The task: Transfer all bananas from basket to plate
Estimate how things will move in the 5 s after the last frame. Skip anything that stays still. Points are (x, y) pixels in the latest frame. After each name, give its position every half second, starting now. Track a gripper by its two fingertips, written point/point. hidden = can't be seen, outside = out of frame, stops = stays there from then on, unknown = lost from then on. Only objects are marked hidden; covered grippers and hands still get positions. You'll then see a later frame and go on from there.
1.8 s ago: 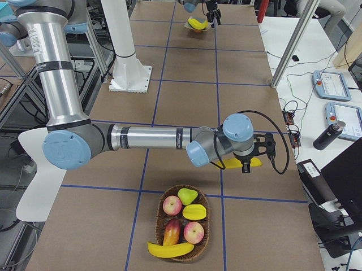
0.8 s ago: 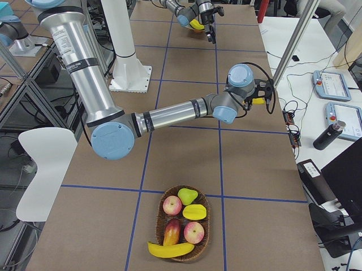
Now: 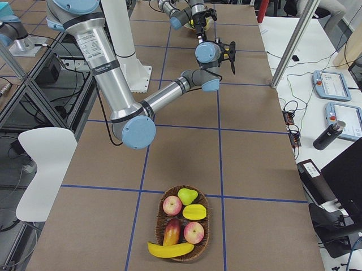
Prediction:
yellow banana: hidden hidden (204, 48) hidden hidden hidden hidden (198, 26) (198, 22) (197, 16) (198, 20)
robot's left gripper: (205, 48)/(201, 44) (203, 50)/(198, 46) (199, 51)/(194, 47) (197, 52)/(195, 50) (197, 53)/(194, 51) (196, 51)/(194, 50) (192, 42)/(190, 41) (194, 34)/(193, 34) (194, 25)/(191, 26) (191, 18)/(188, 21) (191, 19)/(188, 21)
robot's right gripper: (222, 50)/(222, 57) (214, 44)/(214, 51) (211, 43)/(211, 50) (211, 44)/(211, 51) (211, 39)/(211, 52) (221, 44)/(220, 61) (234, 79)/(233, 94) (239, 121)/(241, 137) (234, 149)/(239, 166) (233, 153)/(239, 170) (234, 153)/(239, 170)

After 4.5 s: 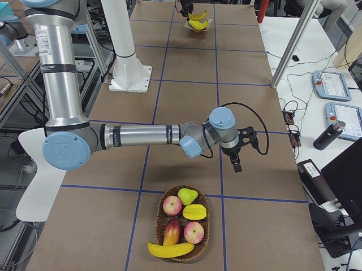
yellow banana: (197, 16) (198, 19) (199, 23) stops
robot's left gripper: (191, 18)/(188, 21) (191, 19)/(188, 21) (193, 18)/(187, 23) (196, 20)/(189, 25) (203, 20)/(196, 24) (206, 21)/(199, 25) stops
robot's right gripper: (233, 153)/(239, 170) (234, 153)/(239, 170) (234, 153)/(239, 170) (235, 153)/(240, 170) (228, 162)/(234, 180) (201, 197)/(207, 218) (176, 223)/(180, 247) (165, 235)/(168, 259) (160, 242)/(161, 265) (159, 246)/(159, 263) (166, 247)/(166, 258)

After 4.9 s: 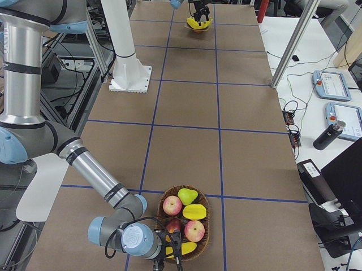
yellow banana: (174, 249) (188, 245) (203, 241) (234, 224) (247, 181) (258, 139) (257, 100) (244, 83) (231, 66) (222, 56) (218, 53)
robot's left gripper: (207, 21)/(200, 26) (207, 21)/(200, 26) (207, 21)/(200, 26) (208, 22)/(201, 27) (212, 24)/(206, 28) (216, 31)/(211, 32) (212, 37)/(208, 35) (215, 36)/(214, 31) (216, 39)/(218, 32) (216, 44)/(220, 36) (216, 48)/(221, 42)
robot's right gripper: (164, 247)/(164, 259) (171, 244)/(172, 255) (190, 239)/(191, 251) (223, 218)/(224, 228) (246, 172)/(247, 181) (249, 127)/(248, 135) (245, 95)/(244, 103) (233, 72)/(233, 80) (218, 62)/(220, 69) (210, 59)/(212, 65) (207, 57)/(210, 62)

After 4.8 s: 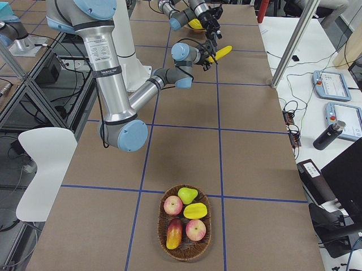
yellow banana: (219, 54) (216, 51) (214, 48) (212, 46) (210, 45) (208, 45) (206, 38) (205, 26) (203, 15) stops
robot's left gripper: (216, 46)/(220, 39) (215, 50)/(220, 44) (215, 52)/(219, 46) (216, 51)/(218, 49) (216, 51)/(218, 48) (215, 50)/(217, 48) (210, 44)/(211, 42) (209, 30)/(209, 30) (205, 16)/(203, 18) (203, 15)/(200, 17) (203, 16)/(198, 19)
robot's right gripper: (209, 58)/(211, 64) (206, 55)/(209, 61) (203, 52)/(206, 57) (202, 51)/(205, 56) (198, 51)/(204, 63) (205, 62)/(211, 75) (231, 94)/(236, 109) (243, 149)/(250, 165) (238, 166)/(246, 183) stops

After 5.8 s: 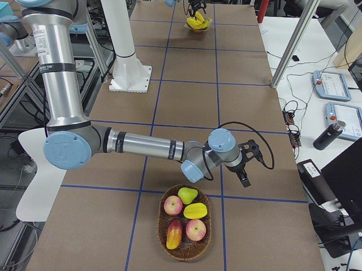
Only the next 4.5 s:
robot's left gripper: (204, 14)/(196, 20) (205, 16)/(196, 21) (208, 9)/(200, 14) outside outside outside stops
robot's right gripper: (239, 165)/(247, 183) (238, 165)/(247, 183) (238, 166)/(245, 185) (236, 171)/(241, 191) (230, 175)/(233, 195) (225, 178)/(228, 199) (224, 172)/(226, 192) stops

